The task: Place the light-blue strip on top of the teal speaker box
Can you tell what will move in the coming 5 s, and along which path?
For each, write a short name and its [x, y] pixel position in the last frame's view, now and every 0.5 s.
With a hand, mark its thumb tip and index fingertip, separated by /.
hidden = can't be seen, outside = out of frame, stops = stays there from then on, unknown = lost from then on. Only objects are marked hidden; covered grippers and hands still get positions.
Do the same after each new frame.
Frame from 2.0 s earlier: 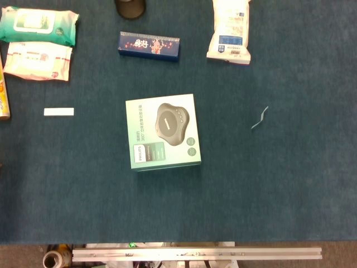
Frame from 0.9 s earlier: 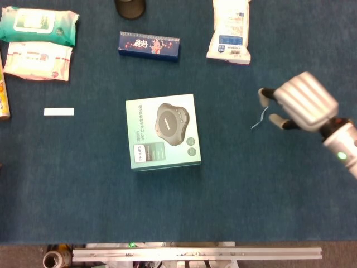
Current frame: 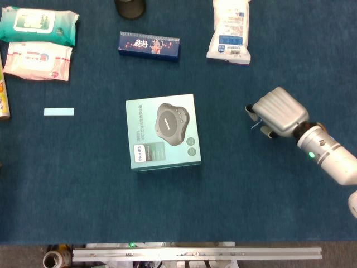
light-blue paper strip: [261, 118] [261, 118] [262, 119] [261, 118] [245, 117] [209, 117] [179, 120] [171, 121] [172, 124] [172, 128] [172, 128]
right robot hand: [262, 128]/[256, 119] [264, 128]/[259, 122] [261, 128]/[259, 123] [259, 126]/[258, 122] [244, 125]/[244, 122] [208, 126]/[208, 123] [176, 130]/[176, 126] [167, 132]/[165, 127] [170, 136]/[162, 127] [180, 136]/[163, 110] [224, 98]/[213, 76]

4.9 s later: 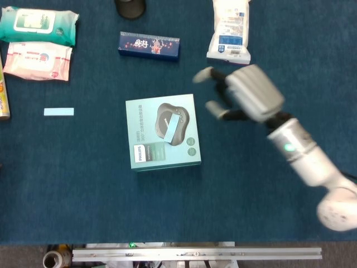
left robot hand: outside [32, 134]/[50, 108] [78, 124]/[98, 114] [109, 120]/[131, 108] [131, 125]/[154, 114] [147, 129]/[169, 119] [152, 132]/[172, 120] [152, 130]/[172, 119] [153, 128]/[172, 118] [155, 129]/[174, 118] [156, 130]/[176, 119]
right robot hand: [208, 104]/[195, 80] [283, 77]/[275, 61] [317, 65]/[310, 48] [321, 68]/[314, 52] [327, 65]/[320, 50] [333, 63]/[327, 48] [338, 64]/[332, 49] [340, 64]/[335, 49] [343, 65]/[336, 51] [345, 66]/[339, 51] [346, 67]/[340, 52]

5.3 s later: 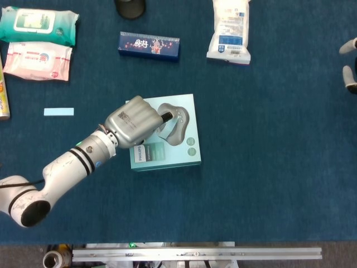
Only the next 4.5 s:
left robot hand: [155, 130]/[175, 118] [154, 134]/[174, 120] [156, 135]/[176, 122] [157, 135]/[177, 121] [158, 134]/[178, 119] [158, 134]/[179, 119] [160, 133]/[181, 119] [159, 132]/[180, 116] [126, 108]/[151, 86] [42, 111]/[50, 70]
right robot hand: [346, 67]/[340, 52] [345, 68]/[339, 52] [349, 68]/[343, 52] [351, 68]/[345, 53] [352, 68]/[347, 52] [354, 68]/[348, 52] [355, 67]/[350, 51] [356, 67]/[352, 51] outside outside

